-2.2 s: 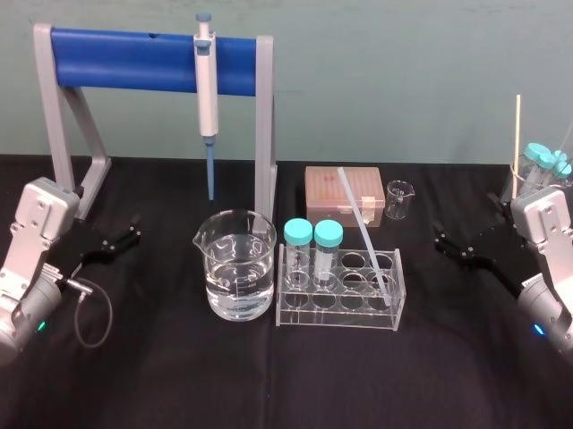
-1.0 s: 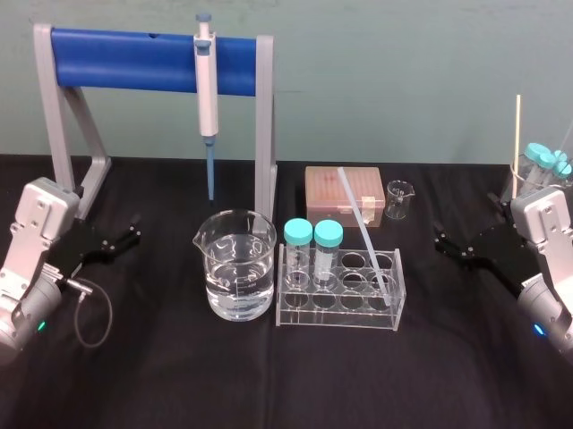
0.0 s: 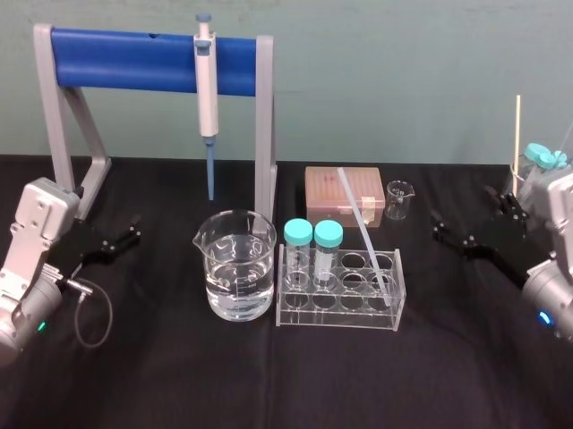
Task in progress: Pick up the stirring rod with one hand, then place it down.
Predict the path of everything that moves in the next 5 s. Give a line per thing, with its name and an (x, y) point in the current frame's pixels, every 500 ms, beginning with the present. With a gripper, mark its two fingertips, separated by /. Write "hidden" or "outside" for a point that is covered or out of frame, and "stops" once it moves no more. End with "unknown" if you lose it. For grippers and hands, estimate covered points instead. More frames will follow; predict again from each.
translucent stirring rod: (364, 236) (364, 236) (364, 236) (364, 236) (364, 236) (364, 236) (366, 236) (368, 234) (371, 228) (380, 205) (390, 167)
robot's right gripper: (431, 212)/(480, 190) (393, 206)/(436, 183) (352, 205)/(392, 182) (330, 204)/(369, 181) (325, 203)/(364, 181) (327, 201)/(361, 182) (337, 196)/(353, 187) (346, 193)/(350, 191) (350, 187)/(354, 185) (369, 162)/(373, 160) (384, 118)/(388, 116)

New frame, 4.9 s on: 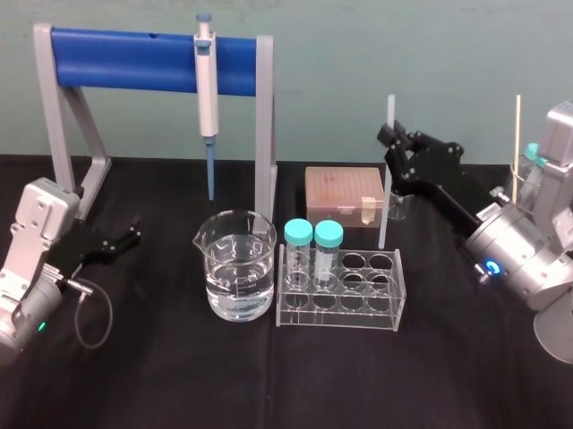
translucent stirring rod: (387, 172) (405, 150) (415, 162) (411, 173) (410, 172) (410, 171) (410, 171) (409, 171) (401, 173) (388, 176) (379, 188)
robot's right gripper: (380, 127)/(384, 125) (400, 104)/(404, 102) (407, 116)/(412, 114) (401, 129)/(405, 127) (399, 128)/(404, 126) (400, 127)/(405, 125) (401, 126)/(406, 123) (399, 126)/(403, 124) (398, 126)/(402, 124) (380, 130)/(384, 128) (368, 145)/(372, 143)

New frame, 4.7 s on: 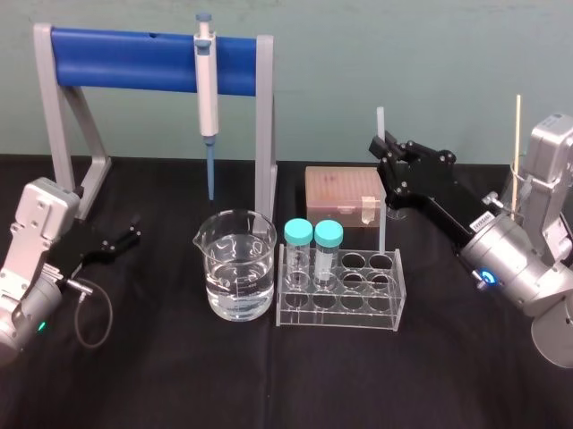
translucent stirring rod: (381, 181) (377, 193) (374, 206) (374, 222) (375, 226) (373, 229) (367, 234) stops
robot's right gripper: (371, 138)/(375, 135) (366, 148)/(370, 146) (362, 167)/(366, 165) (362, 182)/(366, 180) (363, 186)/(367, 184) (361, 187)/(368, 183) (349, 189)/(375, 176) (341, 194)/(384, 173) (394, 174)/(443, 164) (399, 191)/(448, 181) (398, 189)/(448, 179)

